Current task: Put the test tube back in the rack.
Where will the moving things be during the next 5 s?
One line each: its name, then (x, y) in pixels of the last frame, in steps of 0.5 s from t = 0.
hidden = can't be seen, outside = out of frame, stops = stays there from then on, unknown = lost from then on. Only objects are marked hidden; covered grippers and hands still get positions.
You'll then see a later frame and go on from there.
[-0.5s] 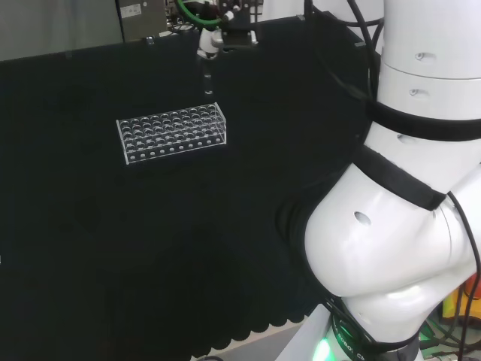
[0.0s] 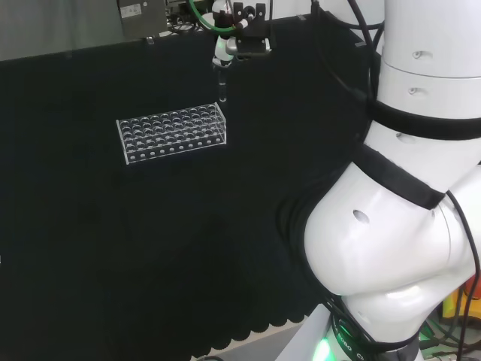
clear glass test tube: (222, 74) (219, 80) (216, 85) (212, 89) (215, 93) (214, 94) (214, 99) (215, 104) (217, 110) (217, 116) (216, 117)
robot's hand: (227, 61) (218, 68) (220, 74) (216, 76) (223, 81) (220, 82) (218, 88) (220, 94) (221, 97) (220, 107) (220, 108)

